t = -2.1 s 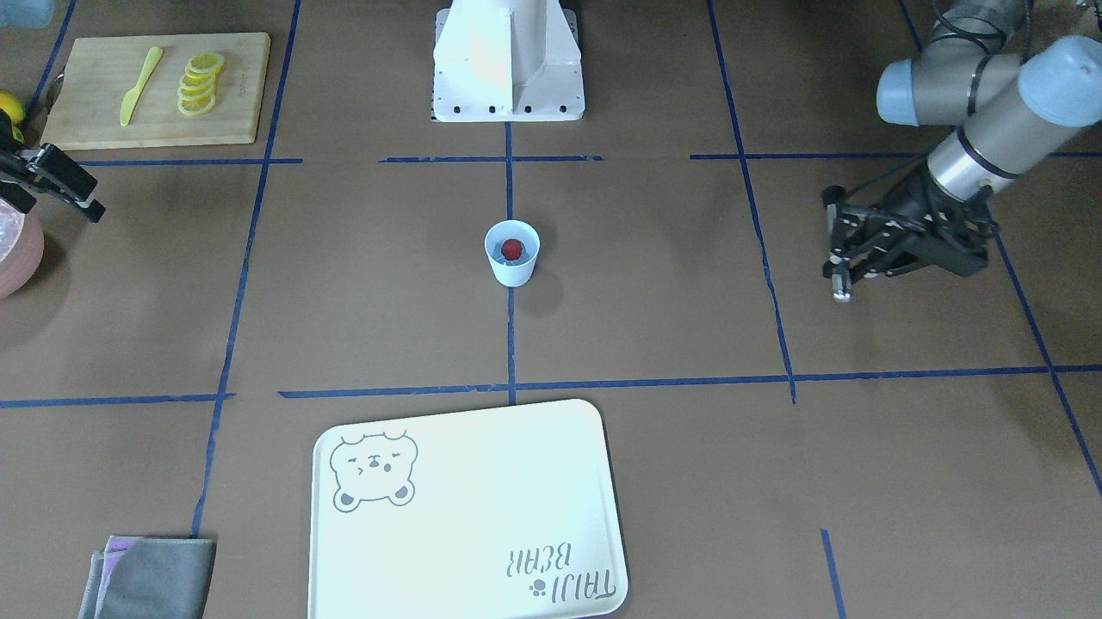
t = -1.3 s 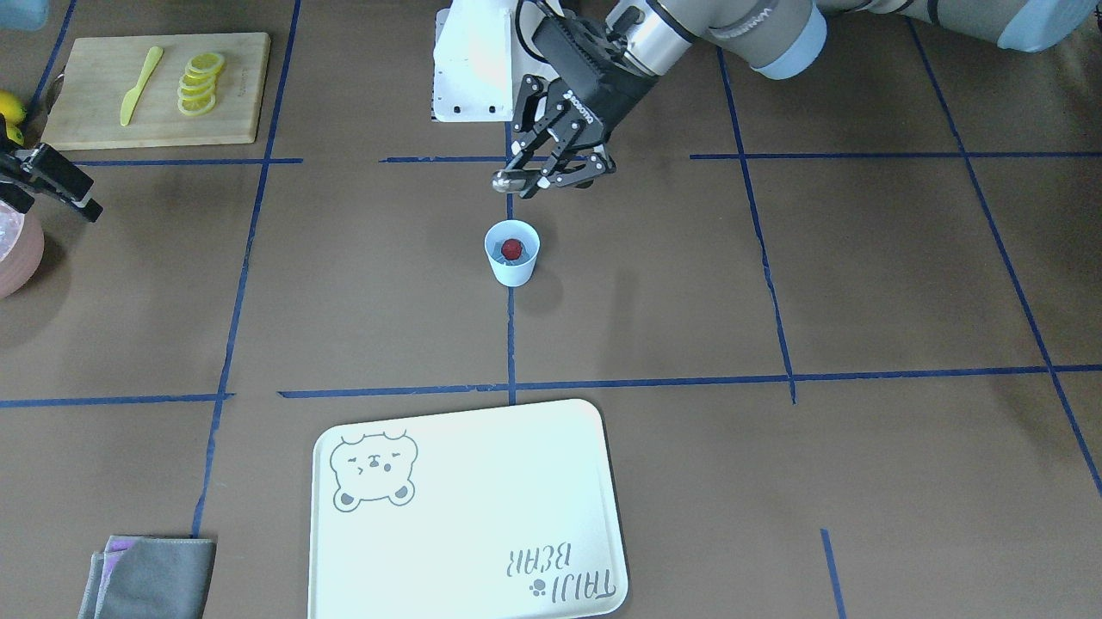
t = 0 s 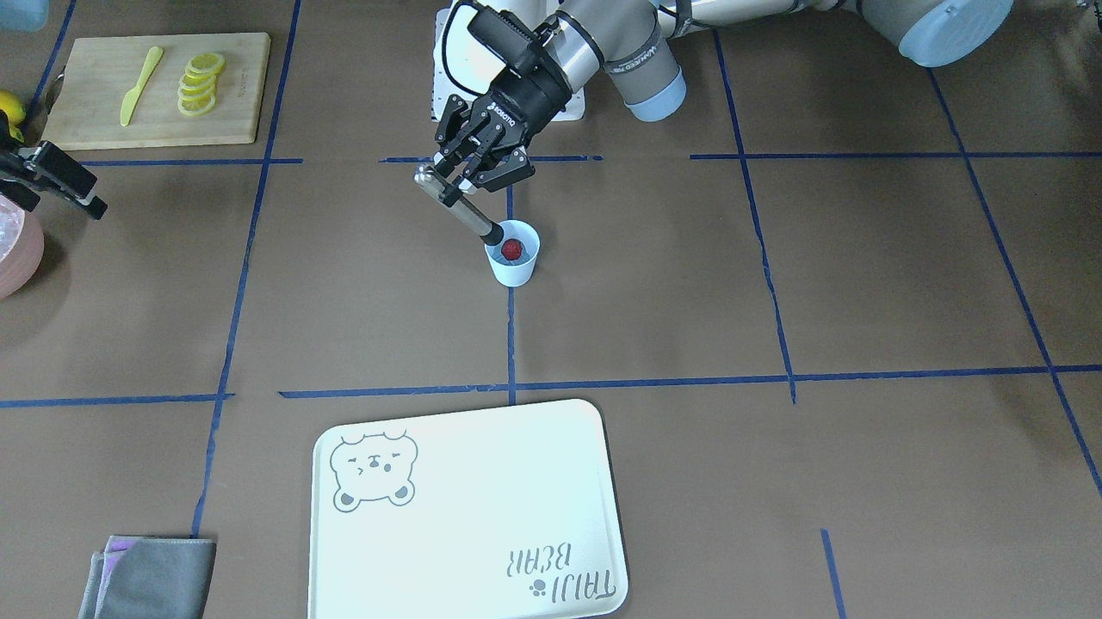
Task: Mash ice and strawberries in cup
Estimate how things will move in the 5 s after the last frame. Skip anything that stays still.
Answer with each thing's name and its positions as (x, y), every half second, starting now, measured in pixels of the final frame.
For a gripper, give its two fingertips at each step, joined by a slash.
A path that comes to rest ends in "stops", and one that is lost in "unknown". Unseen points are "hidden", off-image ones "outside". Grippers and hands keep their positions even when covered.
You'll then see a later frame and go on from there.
steel muddler with black tip: (460, 205) (474, 213) (482, 213) (486, 206) (508, 199) (542, 192) (631, 219) (753, 229) (875, 238) (937, 249) (947, 261)
robot's left gripper: (435, 208)/(420, 195) (451, 216)/(436, 203) (460, 224)/(446, 211) (469, 224)/(456, 212) (436, 183)/(422, 170) (485, 181)/(469, 170) (616, 242)/(595, 234) (776, 283)/(754, 277) (917, 279)/(896, 278) (966, 290)/(947, 293) (970, 302)/(953, 306)

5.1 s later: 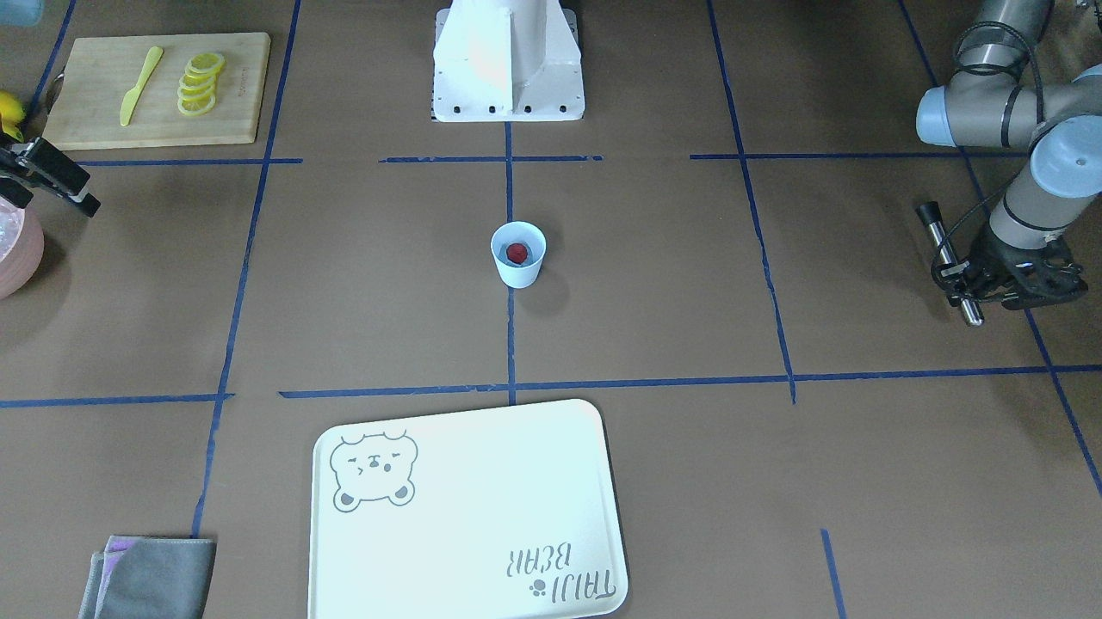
robot's left gripper: (970, 306)/(953, 309) (965, 312)/(948, 314) (965, 311)/(945, 313) (986, 304)/(931, 308) (1052, 291)/(988, 288) outside outside outside outside outside outside
robot's right gripper: (93, 210)/(31, 201) (93, 209)/(32, 201) (93, 209)/(32, 201) (92, 209)/(30, 201) (9, 216)/outside outside outside stops

